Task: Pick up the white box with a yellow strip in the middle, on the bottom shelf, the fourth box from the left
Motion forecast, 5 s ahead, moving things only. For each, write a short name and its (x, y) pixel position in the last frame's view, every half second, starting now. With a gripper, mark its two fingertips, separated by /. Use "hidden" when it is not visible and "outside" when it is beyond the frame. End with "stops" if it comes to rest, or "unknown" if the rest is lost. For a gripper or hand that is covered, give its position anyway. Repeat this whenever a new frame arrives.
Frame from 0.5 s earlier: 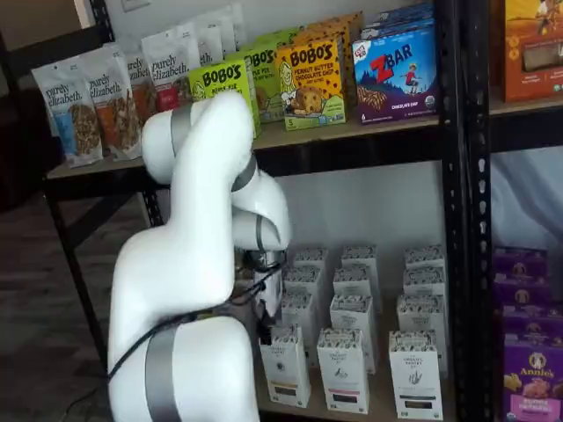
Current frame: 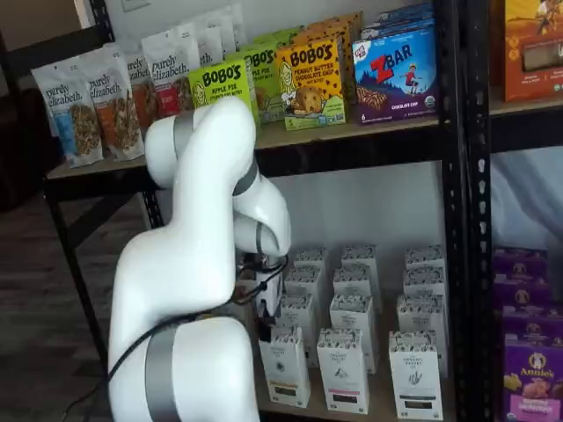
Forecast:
gripper: (266, 331)/(274, 307) (271, 334)/(279, 310) (276, 337)/(284, 312) (278, 340)/(285, 316) (280, 343)/(287, 319) (281, 347)/(288, 323) (283, 347)/(289, 325) (283, 347)/(289, 327) (284, 346)/(289, 329) (283, 346)/(288, 332) (282, 347)/(286, 333)

